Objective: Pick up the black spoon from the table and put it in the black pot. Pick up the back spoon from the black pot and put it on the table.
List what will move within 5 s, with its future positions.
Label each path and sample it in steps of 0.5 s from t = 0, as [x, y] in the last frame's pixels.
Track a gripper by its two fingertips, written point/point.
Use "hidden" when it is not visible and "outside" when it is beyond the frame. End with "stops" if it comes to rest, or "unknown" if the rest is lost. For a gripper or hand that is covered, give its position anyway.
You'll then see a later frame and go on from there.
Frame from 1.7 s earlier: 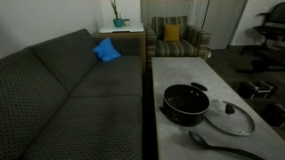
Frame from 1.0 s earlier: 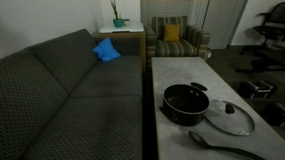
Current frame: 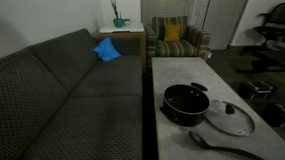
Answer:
gripper: outside outside [228, 47]/[231, 56] [220, 84]/[225, 95] [219, 87]/[222, 97] [226, 110]/[232, 122] [229, 133]/[236, 148] [230, 145]/outside [232, 139]/[241, 156] [233, 139]/[244, 157] [233, 140]/[242, 154]

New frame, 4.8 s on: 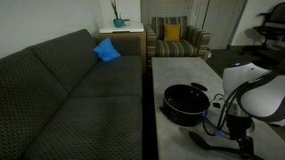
black spoon: [225, 148] [224, 143] [223, 141] [226, 144] [237, 153] [250, 146] [248, 118] [240, 98] [231, 98] [218, 105] [218, 108]
gripper: [233, 140]/[244, 157] [233, 140]/[238, 149] [233, 140]/[236, 145] [236, 148]/[240, 153] outside [279, 154]/outside [278, 125]/[280, 131] [251, 98]/[251, 103] [238, 97]/[238, 101] [229, 105]/[230, 110] [228, 110]/[230, 116]

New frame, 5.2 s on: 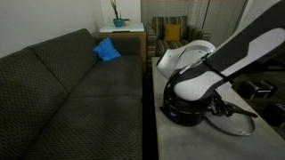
black spoon: [218, 110] [204, 103] [196, 100] stops
gripper: [227, 109]/[229, 115] [222, 99]/[222, 104] [213, 88]/[212, 91] [193, 88]/[192, 95] [193, 86]/[191, 95] [196, 86]/[195, 95] [203, 83]/[204, 93] [207, 85]/[209, 95] [211, 93]/[215, 102] [211, 100]/[217, 110] [212, 104]/[215, 109]

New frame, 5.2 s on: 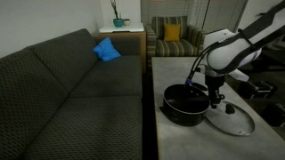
black spoon: [196, 99] [196, 98] [198, 94] [203, 91] [214, 95] [224, 102] [228, 106] [230, 109] [232, 112] [223, 125] [215, 135]
gripper: [213, 105]/[214, 108] [213, 106]/[213, 107] [216, 102]/[216, 103] [224, 98]/[224, 98] [242, 103]/[243, 104] [257, 113]/[258, 114] [264, 115]/[266, 116] [275, 110]/[276, 111] [271, 124]/[272, 125] [253, 136]/[254, 137] [245, 149]/[246, 150]

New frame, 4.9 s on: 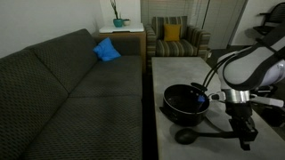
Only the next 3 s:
black spoon: [215, 135] [215, 134] [217, 137] [216, 143] [212, 151] [211, 153] [211, 153]
gripper: [245, 148]/[246, 149] [245, 148]/[246, 149] [250, 153]/[251, 154] [247, 151]/[254, 156] [239, 139]/[250, 149] [233, 118]/[240, 131] [238, 106]/[243, 119]

